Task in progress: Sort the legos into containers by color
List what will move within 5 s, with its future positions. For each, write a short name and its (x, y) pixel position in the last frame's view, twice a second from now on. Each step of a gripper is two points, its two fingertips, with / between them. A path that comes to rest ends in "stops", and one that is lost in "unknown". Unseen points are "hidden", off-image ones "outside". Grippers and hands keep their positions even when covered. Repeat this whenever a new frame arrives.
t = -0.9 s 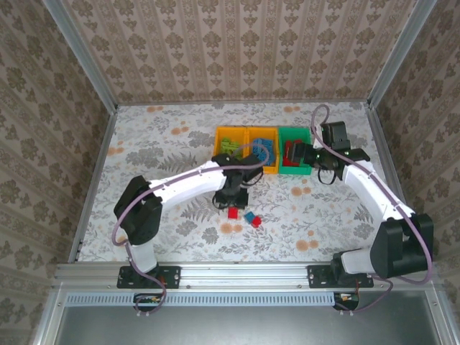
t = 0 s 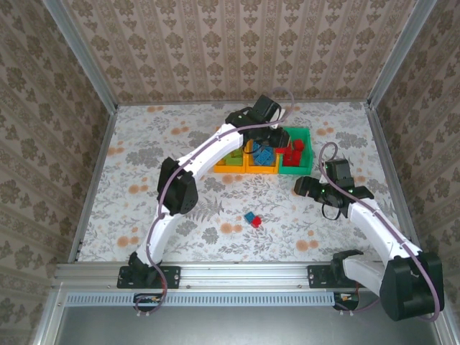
red lego brick: (256, 221) (256, 221) (256, 221) hidden hidden hidden hidden (293, 151) stops
robot's left gripper: (278, 142)/(285, 143) (287, 139)/(294, 139) (284, 135)/(303, 134) (267, 126)/(286, 123) (236, 134)/(255, 128) (215, 145)/(236, 140) (213, 173)/(238, 174) (227, 195)/(248, 209) (235, 210)/(251, 226) (242, 213)/(250, 222) (247, 202)/(253, 208)
robot's right gripper: (298, 186)/(317, 192) (292, 190)/(309, 195) (268, 211)/(285, 209) (252, 226)/(268, 216) (252, 223)/(261, 216) (255, 213)/(261, 208) (287, 156)/(294, 156) (291, 142)/(299, 144) (287, 139)/(304, 144) (295, 137)/(316, 143) (306, 157)/(327, 164)

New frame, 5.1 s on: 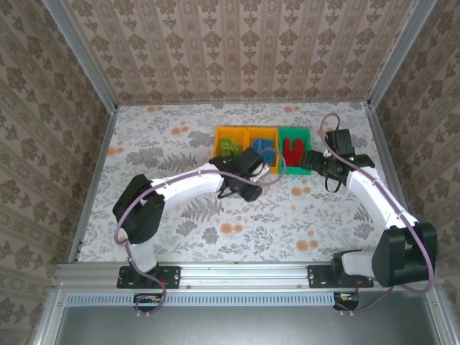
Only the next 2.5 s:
robot's left gripper: (248, 188)/(255, 194) (252, 137)/(259, 140) (259, 137)/(273, 139) (239, 139)/(260, 142) (158, 152)/(186, 156) (126, 176)/(152, 171)
robot's right gripper: (306, 162)/(327, 169) (306, 184)/(326, 191) (306, 184)/(326, 191) (311, 179)/(336, 185) (312, 163)/(337, 165) (311, 161)/(336, 163)

